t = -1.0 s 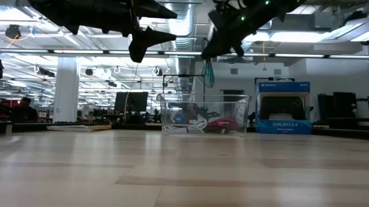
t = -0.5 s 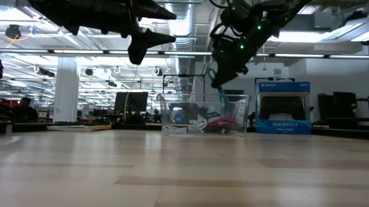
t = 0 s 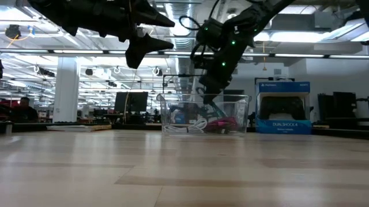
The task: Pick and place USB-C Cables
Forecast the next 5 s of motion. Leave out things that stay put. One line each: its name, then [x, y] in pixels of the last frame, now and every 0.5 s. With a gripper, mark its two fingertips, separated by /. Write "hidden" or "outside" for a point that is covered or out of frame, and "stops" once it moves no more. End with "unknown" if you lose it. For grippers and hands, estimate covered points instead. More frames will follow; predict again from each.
teal coiled USB-C cable: [212, 107] [210, 111] [208, 116] [205, 120] stops
robot's left gripper: [173, 43]/[175, 25] [171, 50]/[173, 32] [171, 50]/[173, 32] [169, 36]/[169, 17] [124, 3]/outside [105, 8]/outside [111, 29]/[109, 13] [98, 33]/[95, 18] [96, 49]/[90, 33] [95, 50]/[86, 33] [94, 50]/[85, 33]
robot's right gripper: [204, 101]/[204, 101] [203, 112]/[203, 111] [201, 113]/[204, 110] [206, 74]/[210, 72] outside/[258, 2] outside [300, 7]/[296, 22] [306, 11]/[302, 27] [299, 24]/[295, 39] [289, 42]/[286, 56] [287, 46]/[284, 60]

